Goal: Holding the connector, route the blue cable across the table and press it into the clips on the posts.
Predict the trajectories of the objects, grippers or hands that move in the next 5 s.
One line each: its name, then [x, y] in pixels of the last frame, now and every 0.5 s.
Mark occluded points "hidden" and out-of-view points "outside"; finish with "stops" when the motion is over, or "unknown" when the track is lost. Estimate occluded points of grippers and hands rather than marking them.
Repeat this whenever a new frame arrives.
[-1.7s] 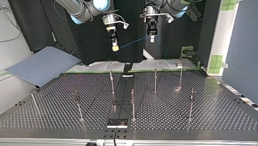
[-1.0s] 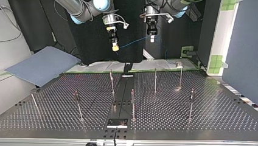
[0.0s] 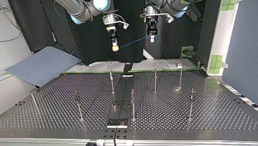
robot's right gripper: [116, 48] [116, 48] [116, 48] [116, 48] [116, 48] [116, 48] [116, 48] [116, 48] [116, 48] [118, 44] [118, 39]

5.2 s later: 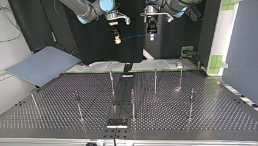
blue cable with connector: [148, 35] [151, 36] [155, 40] [158, 44] [162, 48] [166, 53] [171, 60] [174, 68] [178, 77] [182, 83] [185, 87]
robot's left gripper: [152, 40] [157, 40] [163, 43] [168, 48] [175, 49] [179, 57] [188, 63] [193, 74] [199, 82] [206, 89] [209, 93]
robot's right gripper: [118, 41] [121, 46] [124, 51] [125, 55] [132, 59] [138, 64] [143, 72] [146, 78] [150, 83] [153, 87] [157, 91]

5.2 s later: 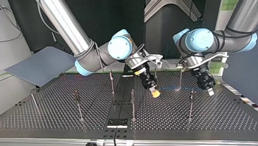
blue cable with connector: [187, 88] [186, 89] [184, 93] [183, 94] [182, 92] [180, 90] [180, 90] [180, 90] [180, 90] [180, 91] [179, 93]
robot's left gripper: [212, 95] [211, 101] [206, 104] [207, 104] [210, 99] [207, 95] [201, 79] [195, 81] [184, 89] [183, 92] [178, 99]
robot's right gripper: [156, 91] [156, 93] [152, 95] [150, 96] [148, 97] [148, 97] [148, 97] stops

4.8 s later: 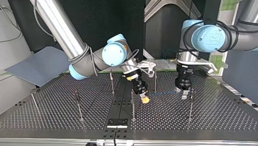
blue cable with connector: [179, 92] [179, 94] [178, 91] [177, 87] [176, 82] [175, 71] [173, 65] [173, 67] [173, 69] [171, 72] [171, 75]
robot's left gripper: [182, 95] [179, 103] [178, 102] [180, 97] [177, 87] [174, 74] [169, 64] [165, 65] [163, 68] [164, 73] [165, 81]
robot's right gripper: [146, 97] [146, 97] [146, 97] [147, 96] [146, 88] [144, 81] [141, 72] [142, 69] [140, 70] [138, 74] [134, 76]

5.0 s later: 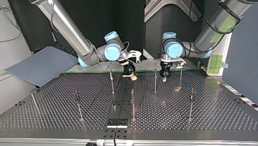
robot's left gripper: [165, 81] [168, 85] [168, 80] [166, 70] [162, 68] [165, 69] [155, 67] [151, 65] [160, 67] [166, 71] [168, 62]
robot's right gripper: [134, 76] [131, 79] stops

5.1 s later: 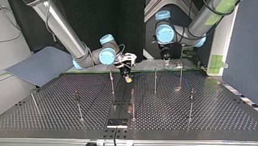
blue cable with connector: [170, 70] [170, 71] [170, 72] [170, 75] [170, 76] [171, 75] [171, 74] [170, 72] [168, 71] stops
robot's left gripper: [167, 63] [162, 68] [165, 72] [162, 77] [168, 79] [165, 77] [167, 76] [164, 70] [153, 68] [141, 68] [144, 75]
robot's right gripper: [129, 78] [129, 78] [129, 78] [128, 78] [128, 78] [128, 78] [129, 78] [129, 78] [127, 79] [125, 80] [125, 80]

